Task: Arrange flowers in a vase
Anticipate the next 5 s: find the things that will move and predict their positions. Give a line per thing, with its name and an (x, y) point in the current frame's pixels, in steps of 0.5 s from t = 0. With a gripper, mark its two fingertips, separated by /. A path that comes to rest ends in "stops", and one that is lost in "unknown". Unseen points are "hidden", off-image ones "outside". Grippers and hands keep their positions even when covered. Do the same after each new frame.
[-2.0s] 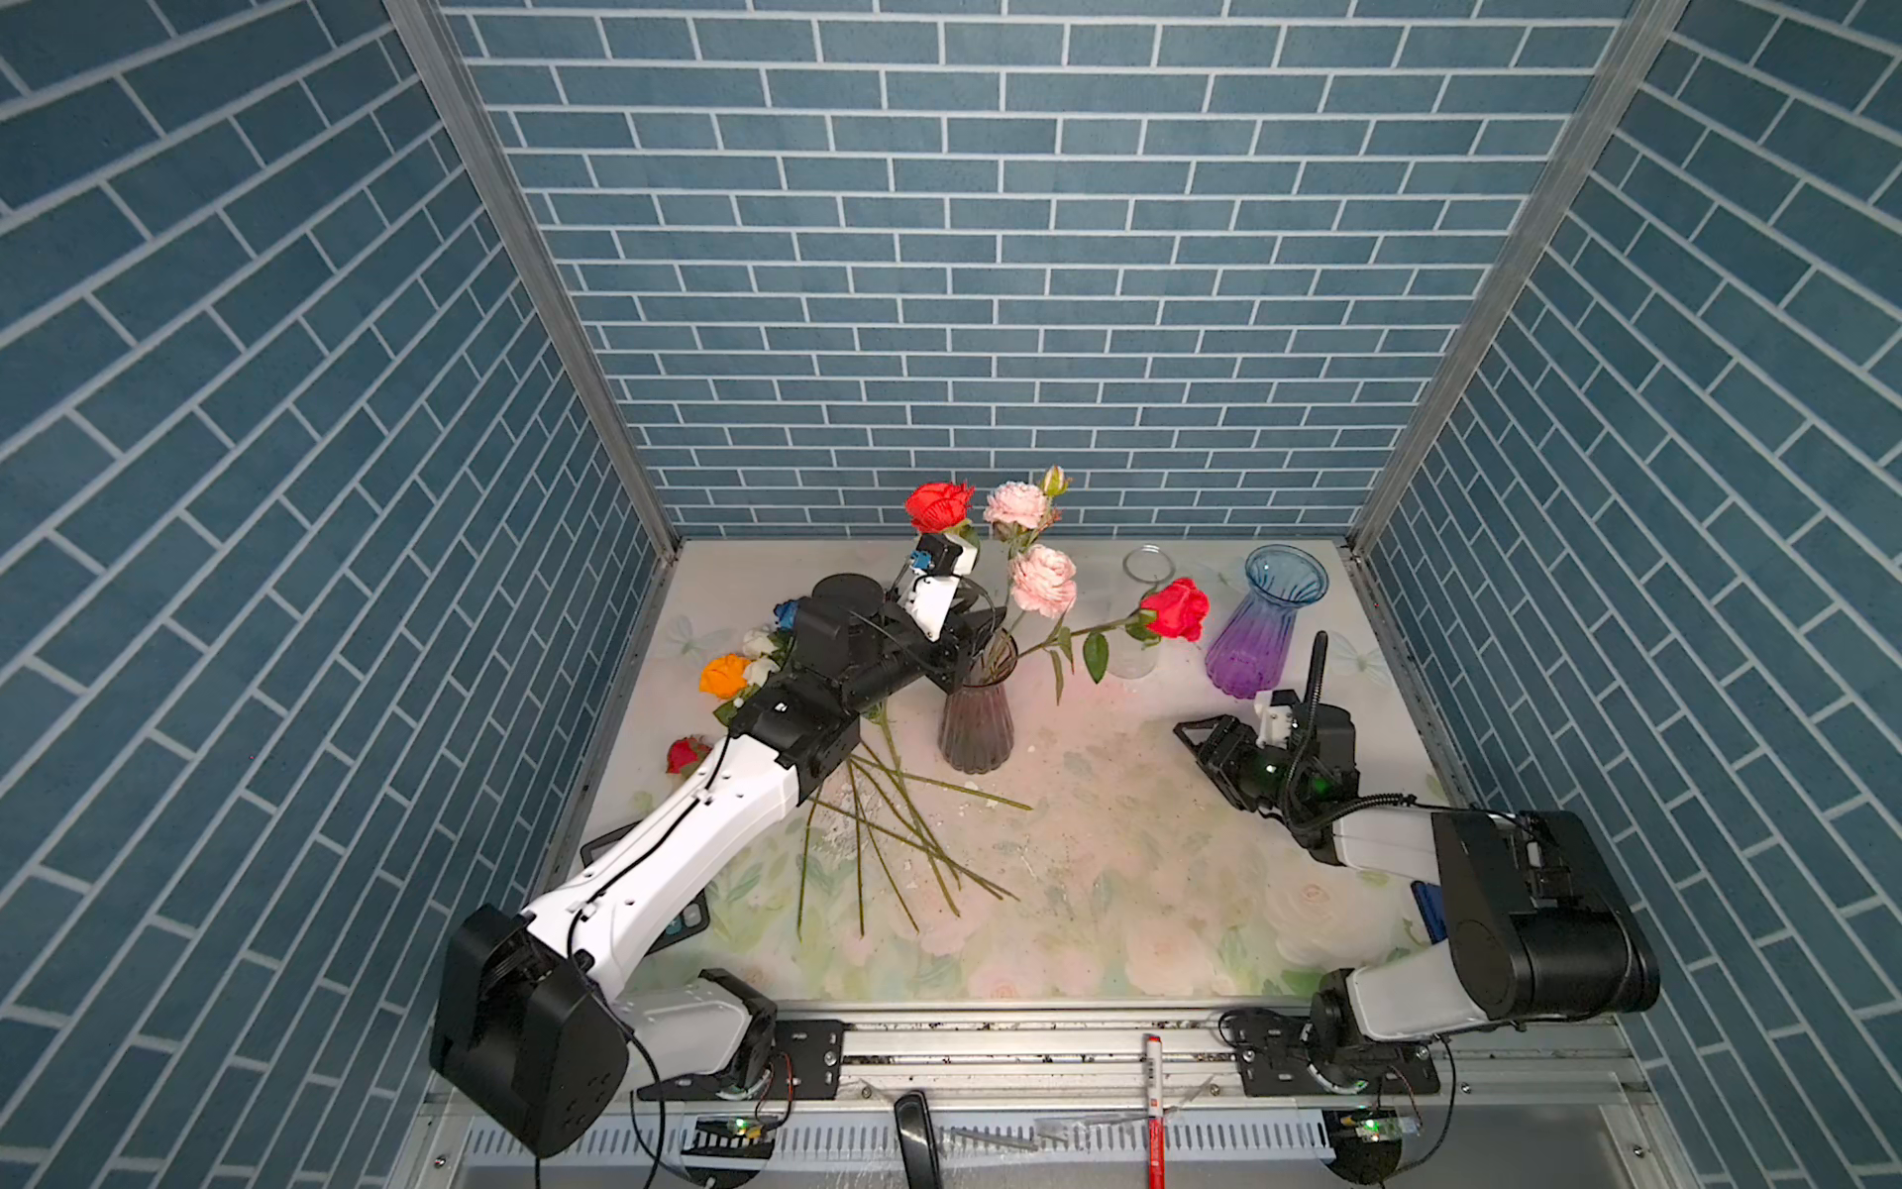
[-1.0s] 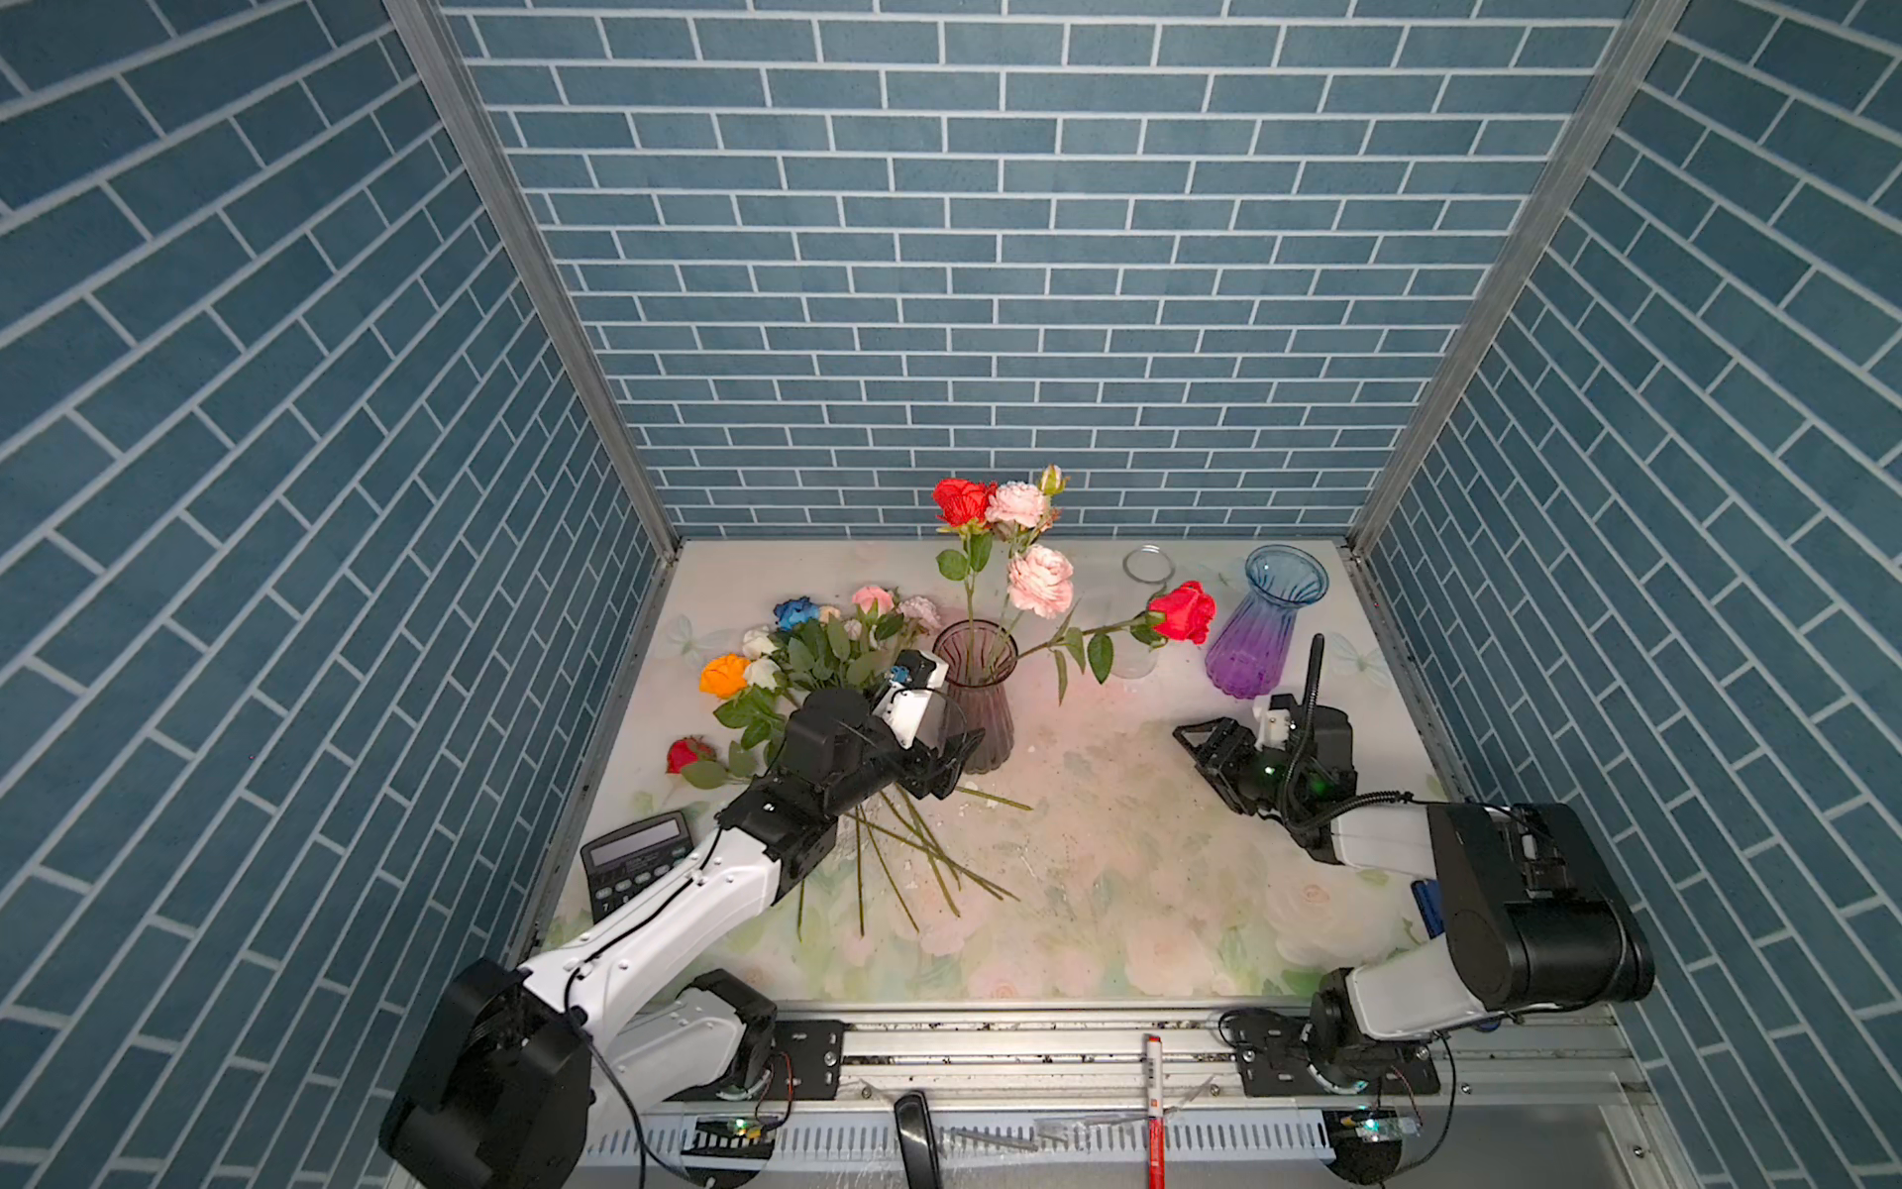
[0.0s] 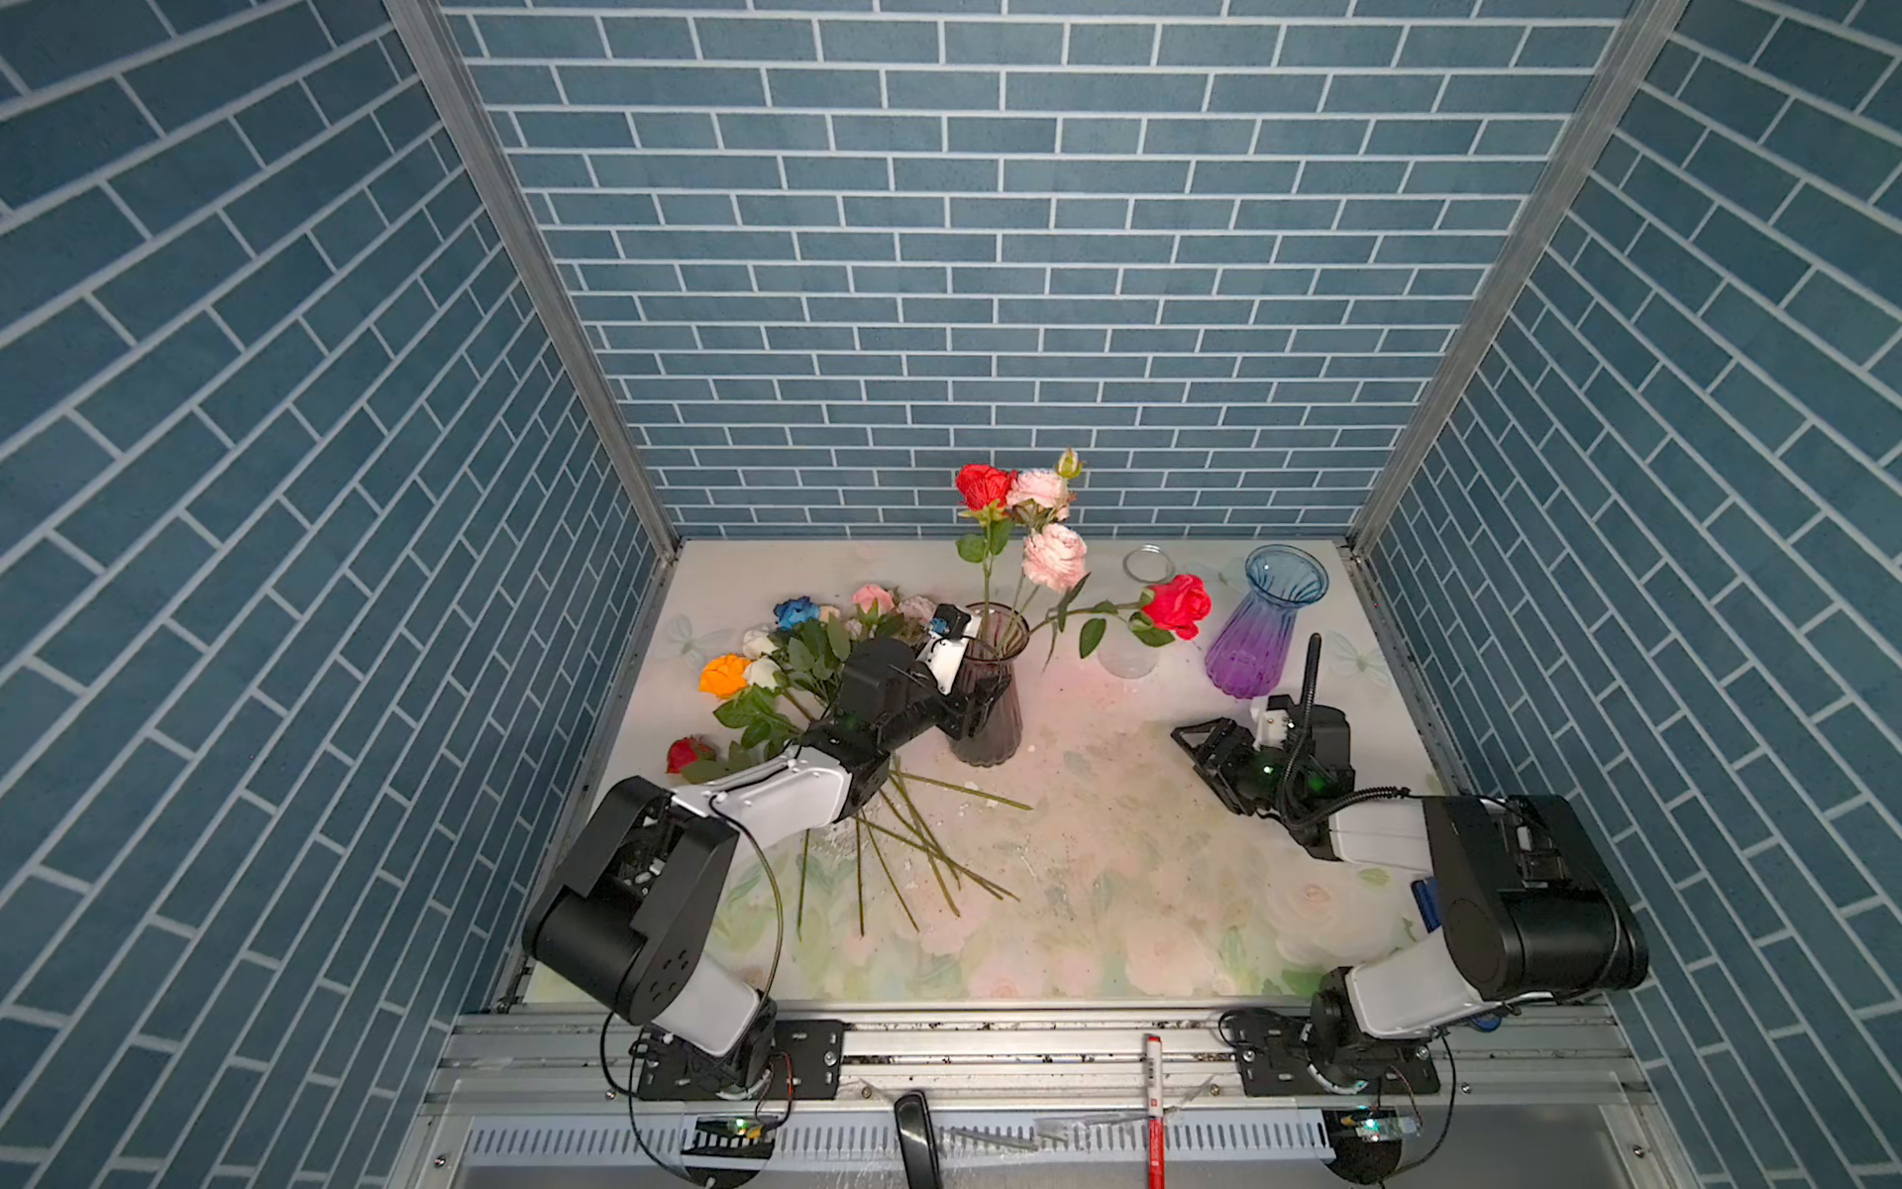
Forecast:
dark ribbed glass vase: (987, 684) (996, 669) (987, 678) (981, 687) (981, 692) (985, 692) (987, 690) (987, 685) (1007, 635) (1000, 579) (983, 566)
scarlet rose: (984, 571) (1007, 565) (1002, 568) (981, 577) (976, 582) (980, 582) (984, 580) (981, 575) (1016, 528) (1005, 480) (971, 473)
crimson rose: (1097, 621) (1112, 556) (1112, 577) (1100, 589) (1102, 596) (1103, 597) (1106, 594) (1106, 585) (1128, 540) (1110, 486) (1078, 467)
pink two-bloom flower stem: (1031, 568) (1049, 556) (1043, 562) (1025, 571) (1023, 578) (1026, 579) (1028, 577) (1028, 569) (1060, 525) (1047, 476) (1013, 464)
robot's left gripper: (969, 653)/(1009, 679) (982, 633)/(1021, 658) (971, 647)/(1008, 672) (960, 661)/(997, 686) (954, 661)/(1003, 694) (958, 663)/(1013, 704) (981, 647)/(1021, 679) (982, 643)/(1020, 674) (1011, 584)/(1047, 614) (997, 528)/(1032, 554) (975, 526)/(1012, 549)

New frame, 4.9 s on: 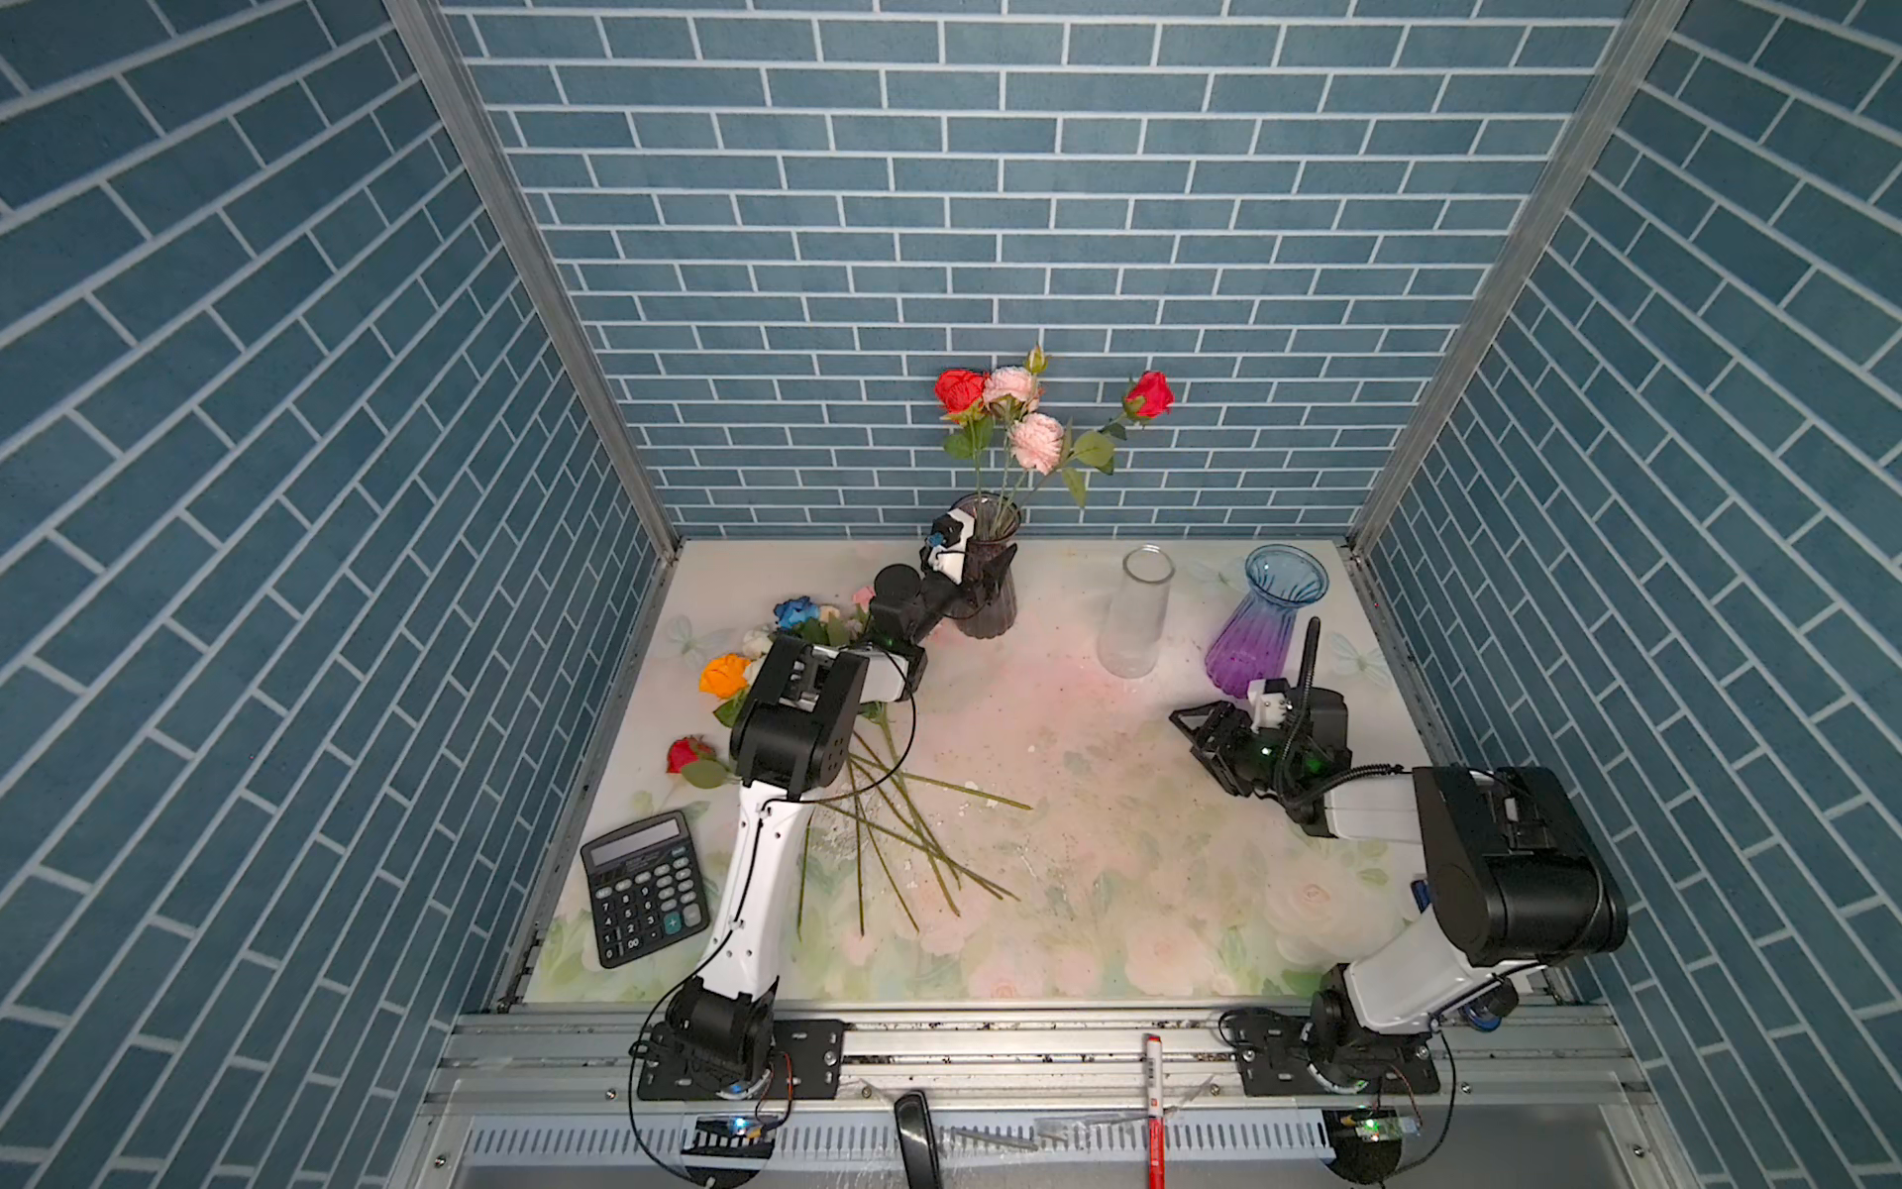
clear glass vase: (1135, 612) (1135, 612) (1135, 612) (1135, 612) (1135, 612) (1135, 612) (1128, 610) (1126, 679) (1109, 721) (1094, 743) (1098, 752)
robot's left gripper: (977, 523)/(1014, 546) (965, 540)/(1015, 572) (944, 551)/(1006, 591) (915, 721)/(979, 749) (900, 728)/(963, 748) (902, 730)/(957, 746) (900, 729)/(955, 745) (898, 727)/(954, 743) (886, 730)/(945, 742) stops
robot's right gripper: (1173, 716)/(1192, 746) (1173, 715)/(1192, 746) (1165, 715)/(1187, 743) (1165, 641)/(1201, 663) (1162, 554)/(1192, 571) (1162, 552)/(1190, 565) (1169, 591)/(1174, 593) (1187, 672)/(1193, 673) (1153, 698)/(1159, 698) (1128, 709)/(1133, 708) (1129, 724)/(1135, 723)

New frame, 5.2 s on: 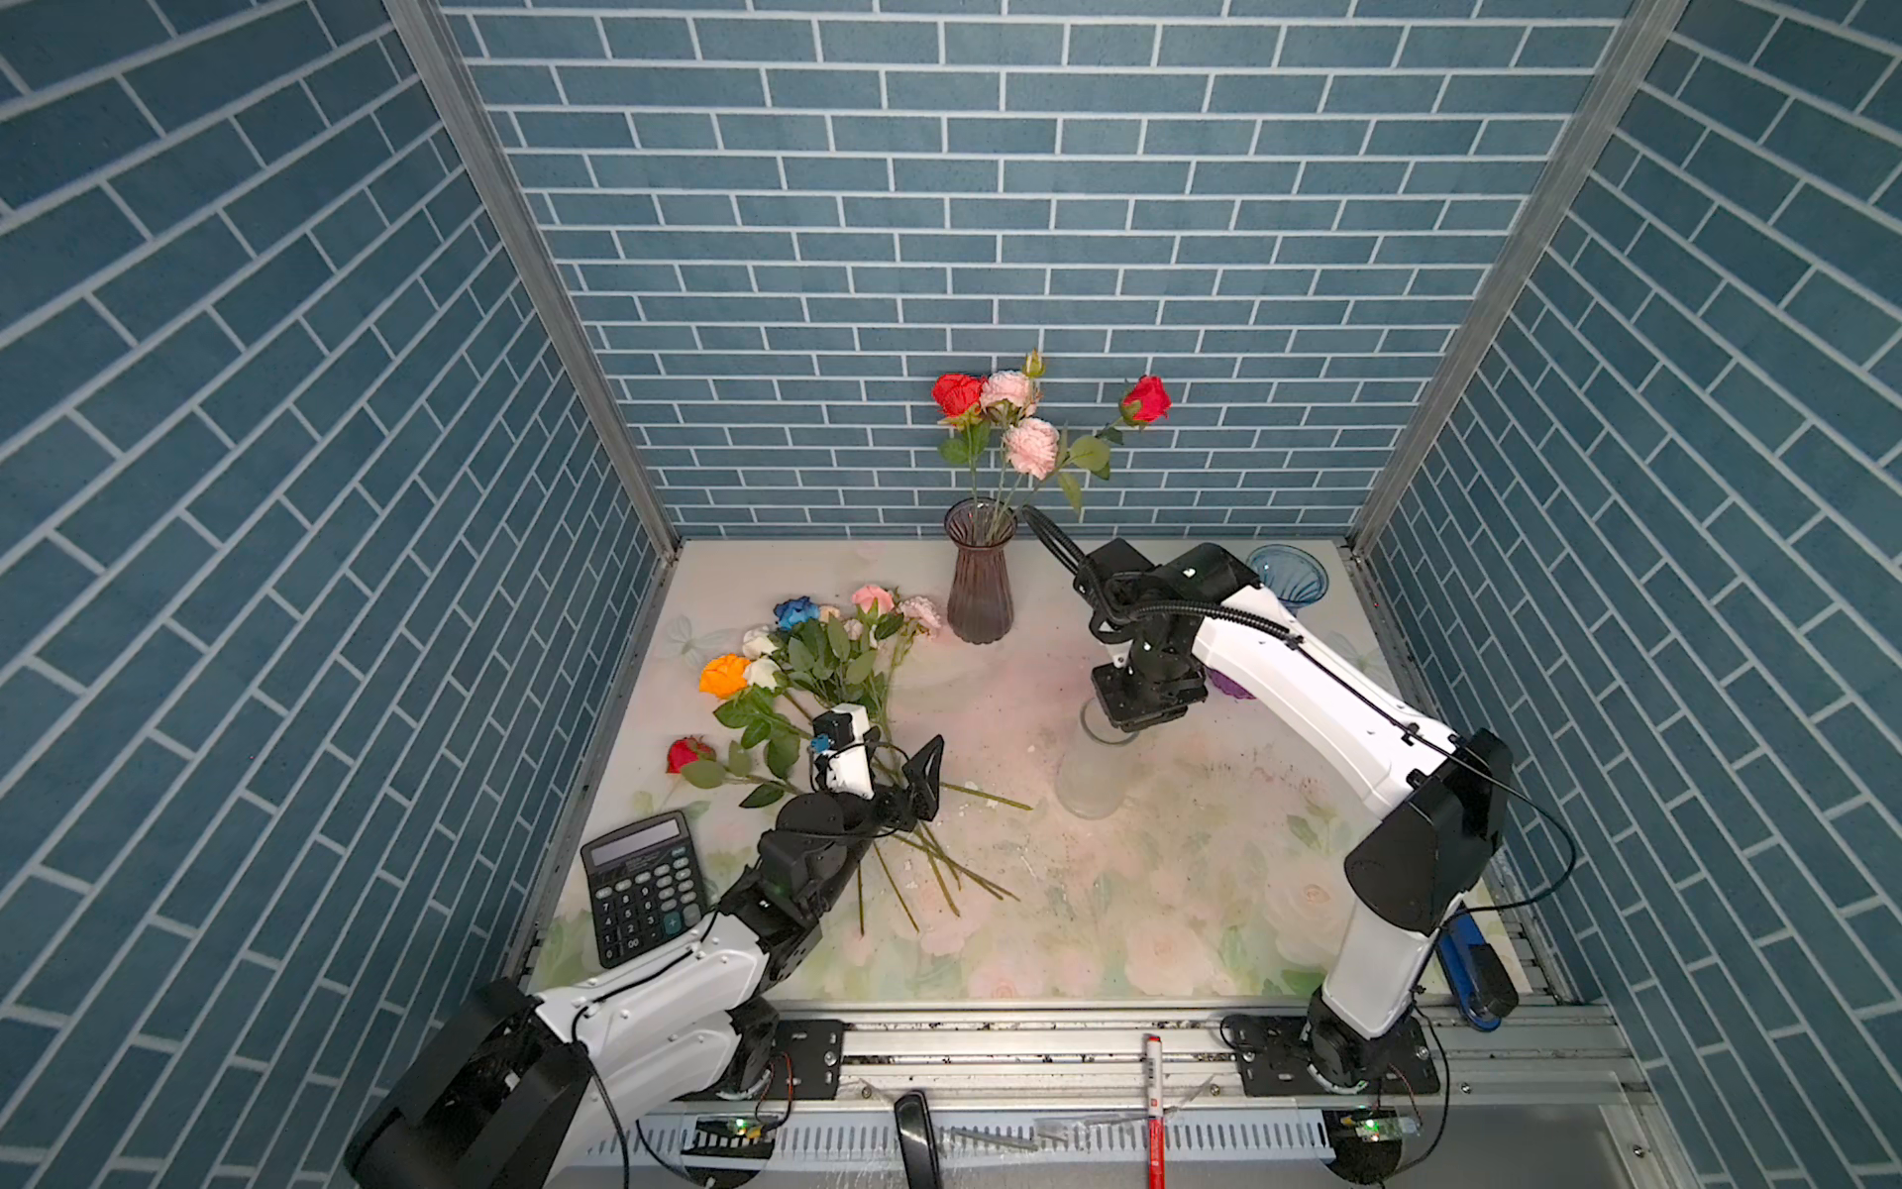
robot's left gripper: (881, 730)/(941, 740) (883, 733)/(942, 743) (883, 734)/(943, 742) (870, 685)/(946, 679) (827, 740)/(871, 723) (821, 754)/(872, 742) (817, 761)/(859, 759) (835, 756)/(846, 756) (840, 706)/(842, 706) (836, 728)/(850, 726) (829, 766)/(841, 766)
robot's right gripper: (1123, 727)/(1140, 722) (1120, 693)/(1171, 676) (1193, 722)/(1247, 718) (1199, 824)/(1249, 840) (1198, 808)/(1246, 831) stops

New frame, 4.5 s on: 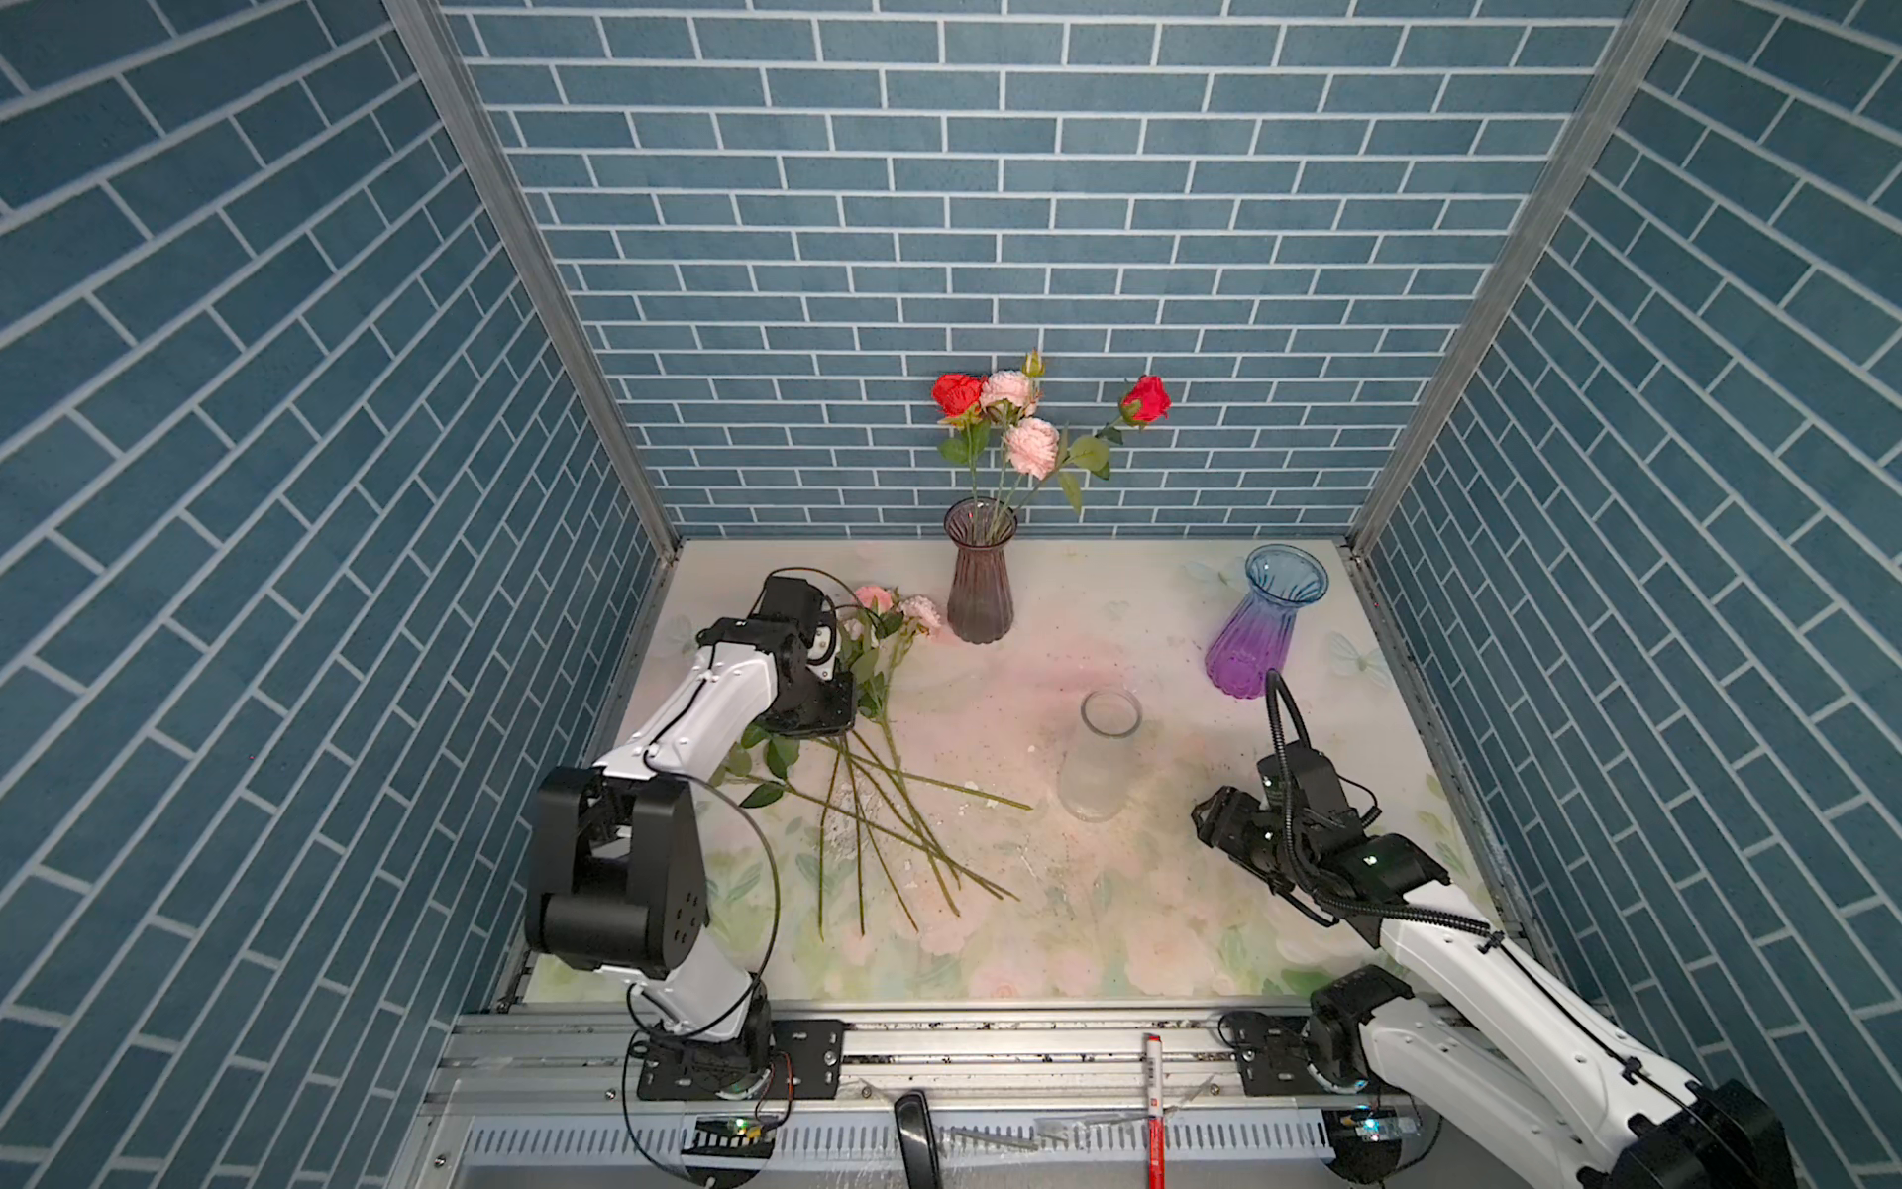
pink rose: (841, 737) (839, 737) (836, 702) (826, 529) (927, 403) (1120, 438) (1138, 561) (1159, 617) stops
robot's left gripper: (836, 728)/(850, 726) (829, 766)/(841, 766) (828, 782)/(841, 782) (815, 671)/(818, 671) (1035, 537)/(1038, 539) (1126, 552)/(1129, 555) (1092, 596)/(1151, 647) (991, 597)/(1068, 642) (811, 701)/(868, 685) (842, 732)/(868, 724) (839, 736)/(855, 730)

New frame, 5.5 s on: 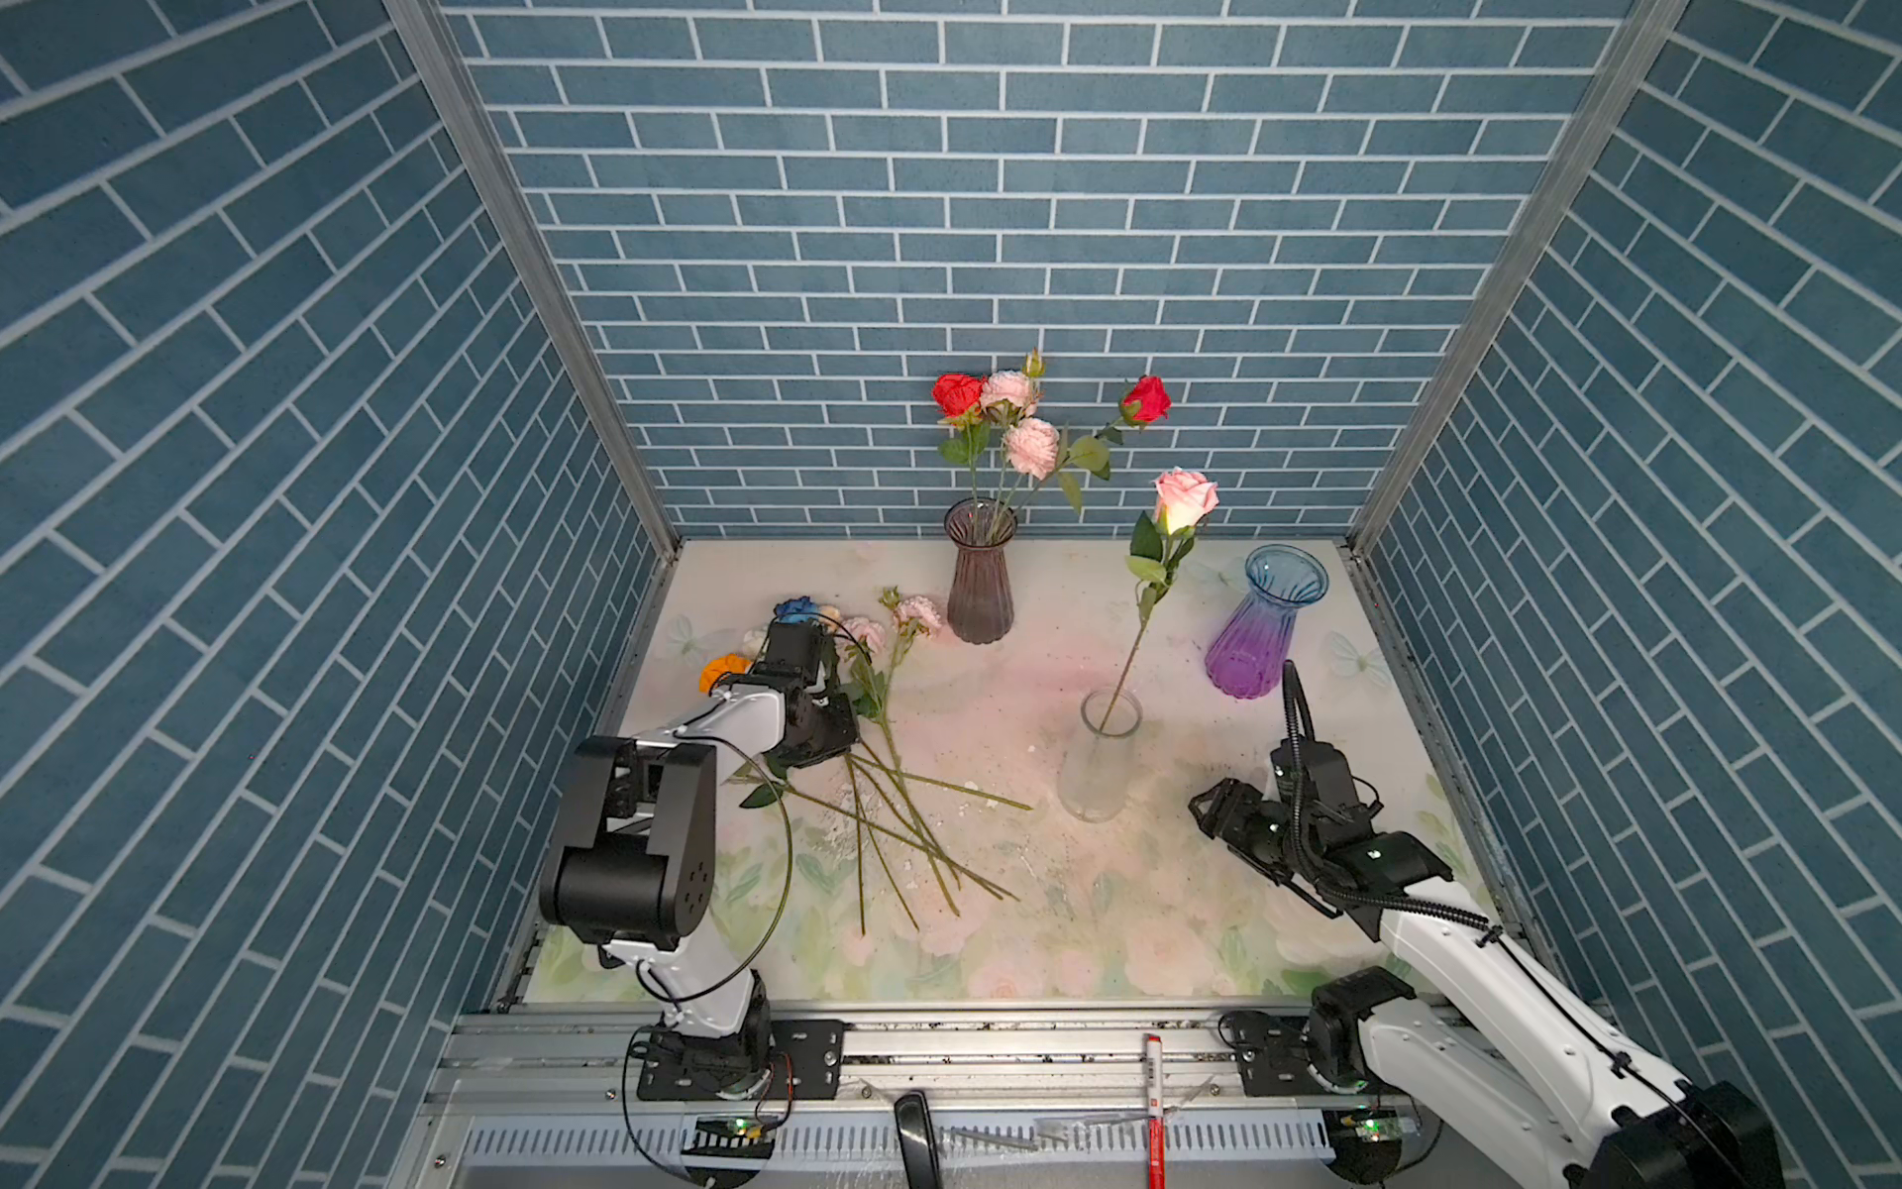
blue rose: (841, 746) (831, 729) (822, 673) (828, 648) (838, 633) (1037, 589) (1236, 544) (1268, 580) (1251, 615) (1236, 640) (1243, 656)
peach rose: (847, 752) (840, 737) (829, 682) (828, 708) (829, 758) stops
robot's left gripper: (839, 745)/(850, 742) (839, 738)/(842, 737) (825, 668)/(827, 667) (831, 679)/(833, 678) (851, 650)/(853, 649) (1029, 518)/(1031, 519) (1196, 592)/(1197, 595) (1212, 619)/(1212, 622) (1177, 600)/(1213, 662) (1049, 604)/(1100, 644) (845, 733)/(891, 717)

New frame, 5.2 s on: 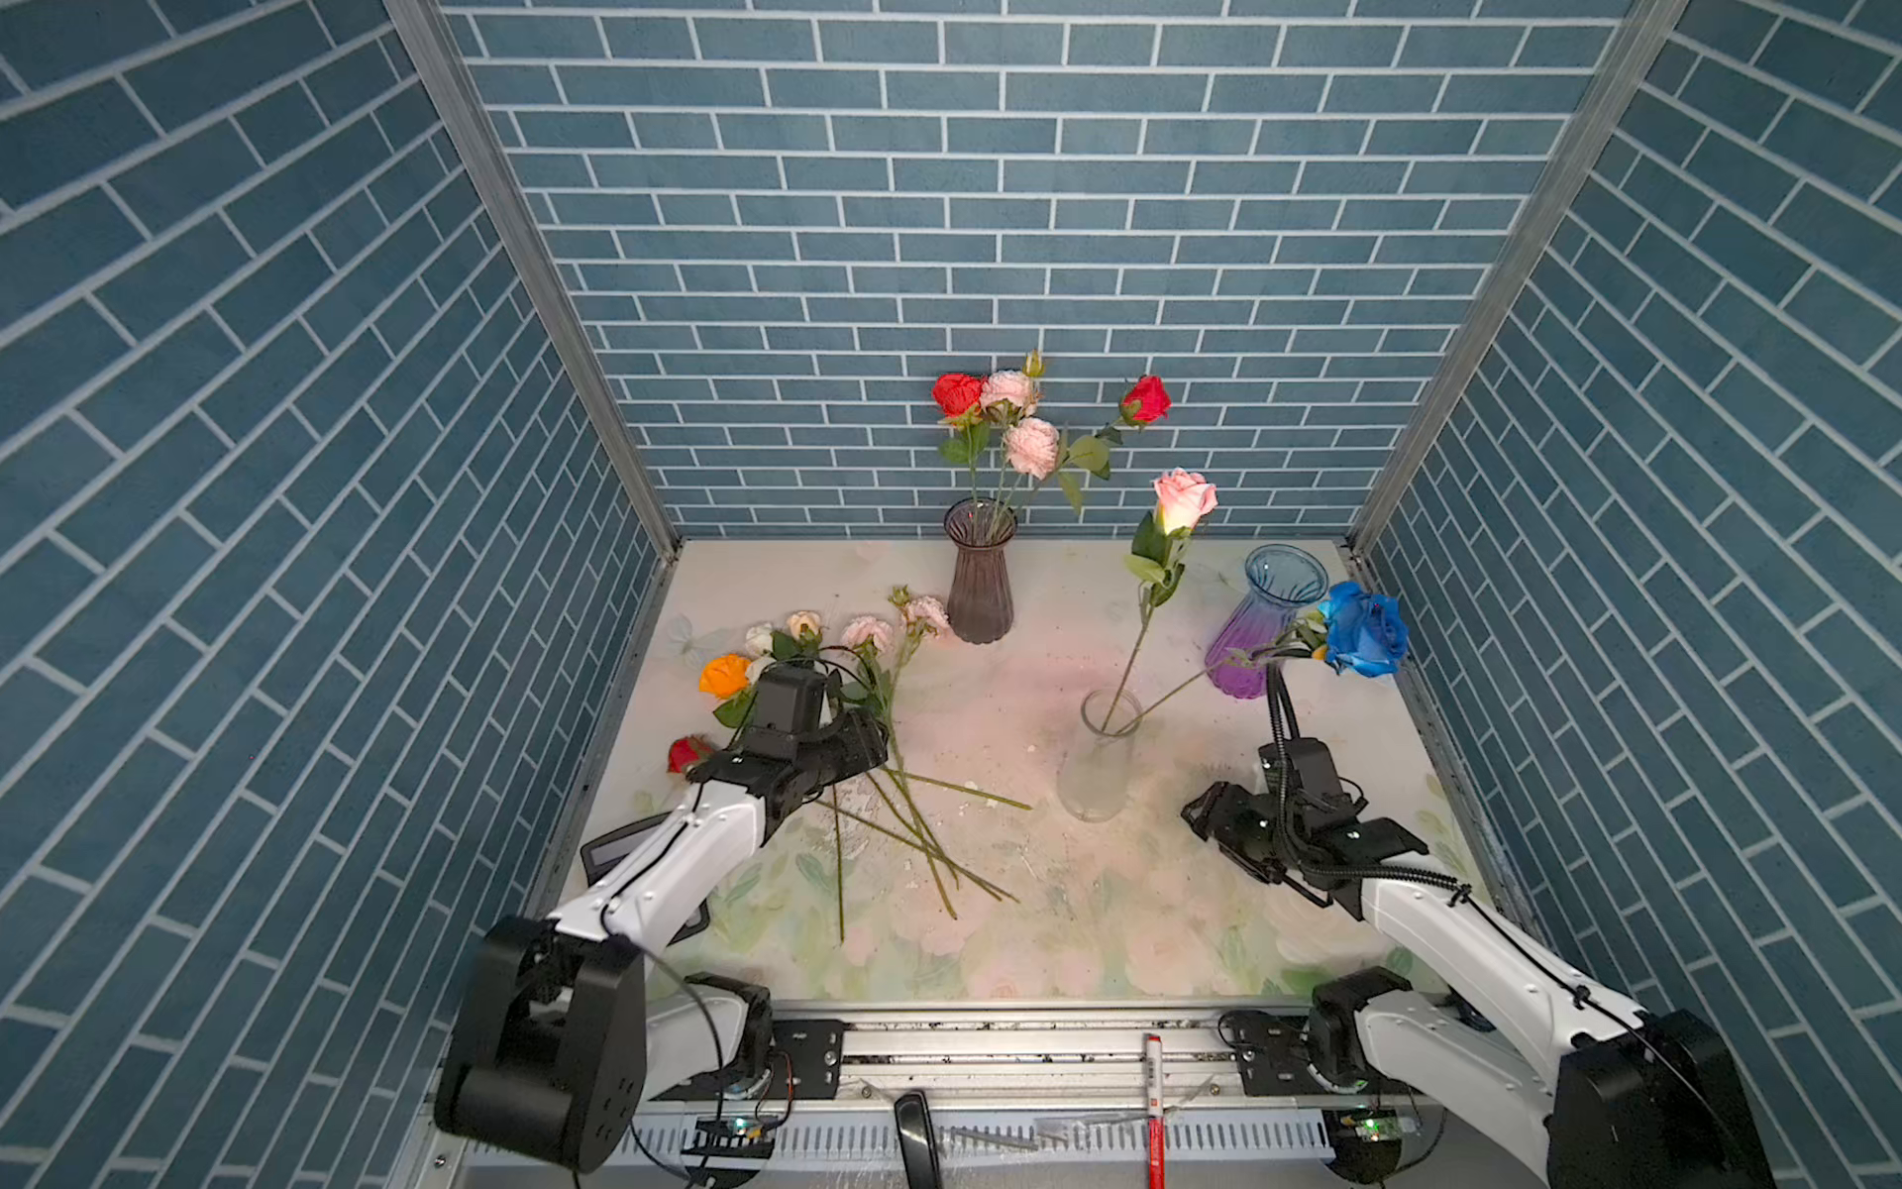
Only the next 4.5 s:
peach rose: (829, 758) (829, 758) (827, 754) (823, 741) (872, 646) (979, 521) (1041, 509) (1103, 496) (1086, 571) (1073, 630)
robot's left gripper: (843, 750)/(887, 732) (827, 760)/(864, 740) (825, 772)/(844, 759) (832, 770)/(834, 768) (864, 669)/(866, 668) (1032, 599)/(1035, 601) (1100, 545)/(1102, 548) (1123, 576)/(1126, 578) (1110, 587)/(1122, 594) (1099, 602)/(1136, 613)

